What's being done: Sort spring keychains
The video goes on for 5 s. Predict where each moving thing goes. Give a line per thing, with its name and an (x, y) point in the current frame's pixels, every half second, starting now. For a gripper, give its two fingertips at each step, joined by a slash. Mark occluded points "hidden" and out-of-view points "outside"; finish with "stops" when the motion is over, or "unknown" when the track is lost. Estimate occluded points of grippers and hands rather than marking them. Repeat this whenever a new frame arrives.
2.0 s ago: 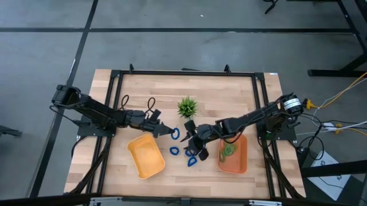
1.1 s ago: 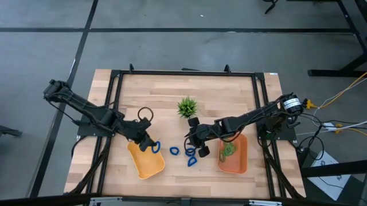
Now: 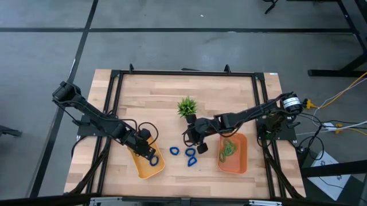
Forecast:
blue spring keychain: hidden hidden (198, 140) (198, 138) (197, 136) (199, 137) (193, 133) (187, 131) stops
robot's left gripper: (149, 153)/(151, 154) (164, 150)/(165, 152) (177, 134)/(178, 136) (179, 127)/(179, 129) (179, 124)/(180, 126) (179, 125)/(179, 126) (179, 128)/(182, 131) (186, 132)/(190, 134) (185, 132)/(189, 133) stops
robot's right gripper: (185, 141)/(182, 134) (188, 141)/(185, 134) (196, 138)/(195, 132) (198, 140)/(197, 135) (198, 137)/(198, 135) (199, 137)/(199, 136) (195, 131)/(195, 131) (188, 130)/(188, 129) stops

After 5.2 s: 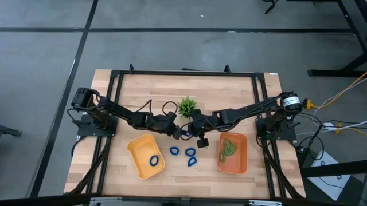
blue spring keychain: (187, 133) (185, 134) (184, 133) (177, 128) (171, 132) (163, 148) (155, 157) (150, 157) (148, 152) stops
robot's left gripper: (186, 133)/(187, 133) (186, 133)/(186, 134) (184, 132)/(185, 133) (176, 125)/(177, 125) (170, 128)/(171, 129) (162, 147)/(162, 147) (155, 156)/(155, 156) (149, 152)/(149, 153) (148, 149)/(149, 150) (149, 148)/(150, 149) (149, 146)/(151, 147)

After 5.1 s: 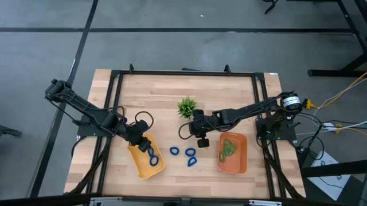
robot's left gripper: (149, 145)/(151, 147) (149, 145)/(151, 147) (153, 144)/(156, 146) (168, 145)/(169, 148) (176, 150)/(177, 152) (179, 139)/(179, 141) (179, 138)/(179, 139) (177, 142)/(177, 143) (174, 143)/(175, 145) (176, 145)/(176, 147) (177, 146)/(177, 147)
robot's right gripper: (190, 133)/(190, 129) (190, 133)/(190, 129) (193, 139)/(192, 136) (194, 141)/(193, 137) (198, 141)/(197, 137) (204, 146)/(202, 143) (199, 148)/(197, 144) (213, 144)/(211, 141) (228, 143)/(226, 138) (251, 151)/(248, 148) (253, 149)/(249, 145)

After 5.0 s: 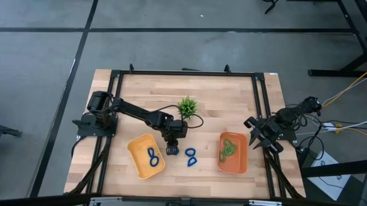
blue spring keychain: (174, 151) (174, 151) (174, 151) (174, 151) (174, 151) (174, 151) hidden (176, 149) (177, 141) (176, 134) (174, 131)
robot's left gripper: (177, 146)/(177, 147) (176, 146)/(176, 149) (176, 146)/(176, 150) (176, 146)/(176, 150) (176, 145)/(177, 149) (174, 147)/(175, 151) (175, 147)/(175, 149) (178, 148)/(178, 148) (178, 141)/(178, 141) (174, 130)/(174, 130) (173, 129)/(173, 129)
robot's right gripper: (253, 149)/(249, 145) (249, 147)/(246, 144) (241, 141)/(238, 137) (234, 131)/(233, 127) (230, 118)/(230, 114) stops

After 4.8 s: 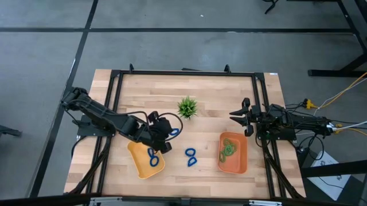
blue spring keychain: (174, 132) (174, 131) (163, 136) (152, 135) (146, 138) (144, 146) (146, 145) (147, 145) hidden hidden (147, 145)
robot's left gripper: (173, 130)/(173, 130) (172, 129)/(172, 129) (159, 136)/(159, 136) (149, 131)/(149, 131) (145, 135)/(145, 135) (142, 145)/(142, 145) (144, 143)/(145, 144) (145, 140)/(147, 142) (159, 140)/(160, 143) (175, 145)/(176, 148) (184, 147)/(184, 150)

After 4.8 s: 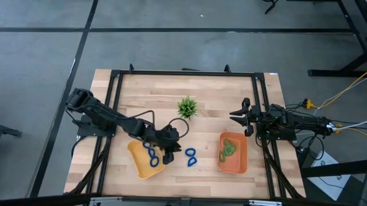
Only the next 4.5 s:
blue spring keychain: (190, 152) (190, 152) (190, 152) (190, 152) (190, 152) (190, 152) (190, 152) (190, 152) (188, 148) (186, 145)
robot's left gripper: (181, 147)/(181, 150) (188, 145)/(188, 148) (191, 146)/(191, 148) (191, 149)/(191, 151) (191, 146)/(191, 151) (190, 145)/(191, 151) (190, 145)/(190, 151) (189, 144)/(189, 149) (185, 140)/(185, 144) (183, 139)/(183, 142)

